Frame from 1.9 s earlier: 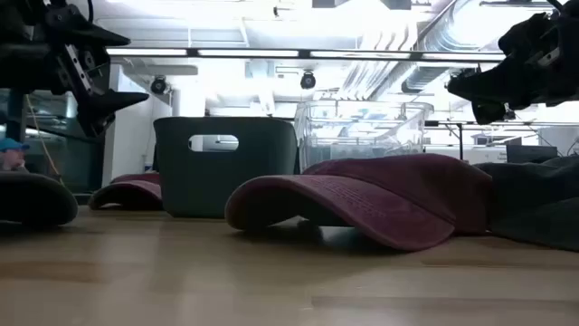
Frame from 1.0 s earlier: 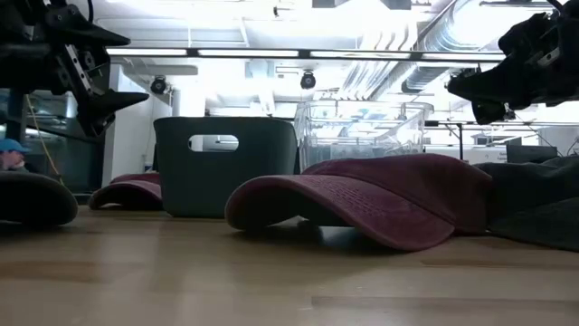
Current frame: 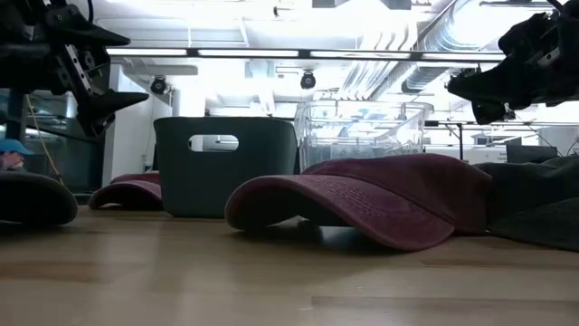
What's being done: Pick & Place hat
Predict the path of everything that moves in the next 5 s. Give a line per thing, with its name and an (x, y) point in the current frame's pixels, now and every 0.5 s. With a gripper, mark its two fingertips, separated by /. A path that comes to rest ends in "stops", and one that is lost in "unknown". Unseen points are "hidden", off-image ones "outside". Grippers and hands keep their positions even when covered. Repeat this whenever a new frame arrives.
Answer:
robot's left gripper: (144, 103)/(127, 52) (142, 105)/(130, 50) (139, 99)/(121, 45) (142, 105)/(128, 55) (149, 87)/(151, 49) (149, 109)/(161, 87) (147, 124)/(151, 120) (130, 143)/(130, 155) (125, 148)/(120, 170) (124, 154)/(117, 179) (124, 156)/(117, 181)

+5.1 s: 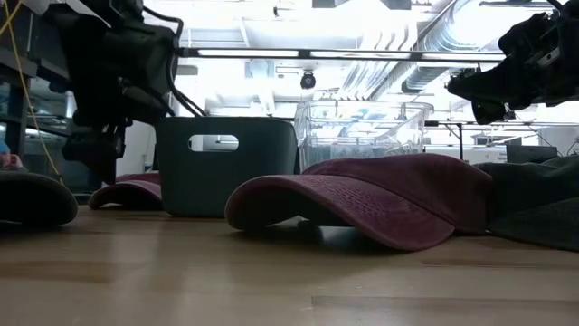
robot's left gripper: (123, 157)/(115, 183) (118, 164)/(103, 187) (106, 183)/(84, 205) (114, 189)/(94, 211) (125, 187)/(105, 207) (135, 175)/(122, 197) (138, 182)/(134, 207) (138, 182)/(137, 208) (139, 179)/(144, 195) (141, 182)/(144, 190) (143, 183)/(143, 184)

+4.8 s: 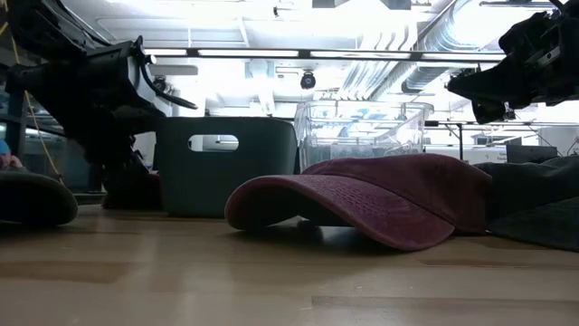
maroon baseball cap: (156, 188) (156, 187) (158, 175) (163, 161) (168, 141) (173, 119) (184, 99) (197, 68) (224, 50) (224, 60) (218, 79)
robot's left gripper: (141, 182)/(144, 186) (143, 183)/(143, 183) (147, 165)/(147, 165) (148, 128)/(149, 128) (143, 103)/(143, 103) (152, 71)/(152, 71) (168, 54)/(168, 54) (177, 20)/(177, 20) outside outside (181, 32)/(181, 32)

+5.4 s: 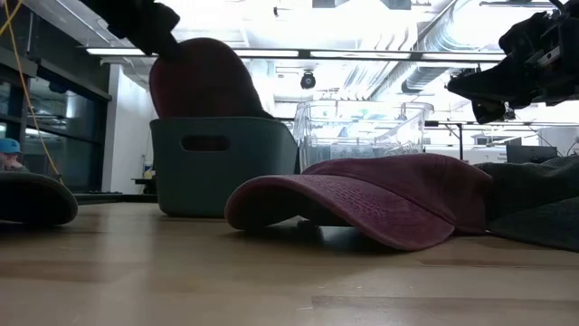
maroon baseball cap: (215, 105) (223, 120) (226, 128) (230, 135) (234, 141) (239, 144) (240, 147) (239, 149) (236, 152) (234, 158) (234, 158)
dark green plastic basket: (223, 167) (223, 167) (228, 167) (232, 167) (236, 167) stops
robot's left gripper: (187, 56)/(187, 56) (210, 69)/(210, 69) (226, 77)/(226, 77) (234, 90)/(234, 90) (240, 100)/(240, 100) (240, 98)/(240, 98) (238, 104)/(238, 104) (233, 103)/(240, 111) (232, 96)/(239, 105) (231, 70)/(239, 73) (234, 83)/(234, 83)

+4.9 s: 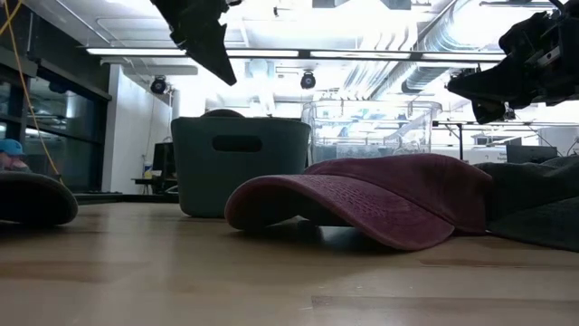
maroon baseball cap: (234, 158) (234, 158) (234, 158) (232, 166) (231, 174) stops
robot's left gripper: (234, 83)/(235, 83) (228, 102)/(228, 102) (236, 119)/(236, 119) (219, 131)/(219, 131) (218, 150)/(218, 150) (217, 120)/(217, 120) (210, 71)/(210, 71) (167, 52)/(167, 52) (138, 41)/(138, 41) (110, 74)/(110, 74) (176, 103)/(176, 103)

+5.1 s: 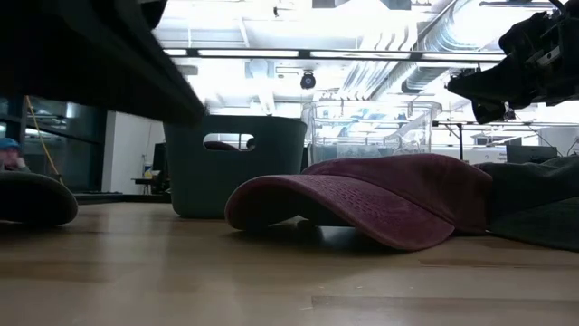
maroon baseball cap: (364, 200) (364, 200) (364, 200) (364, 200) (364, 200) (365, 200) (367, 195) (365, 188) (367, 158) (372, 97) (367, 62)
robot's left gripper: (196, 107)/(196, 107) (198, 171)/(198, 171) (199, 188)/(197, 191) (235, 142)/(211, 198) (270, 148)/(256, 204) (302, 153)/(295, 208) (308, 164)/(301, 212) (297, 171)/(296, 175) (304, 119)/(304, 119) (304, 50)/(304, 50) outside

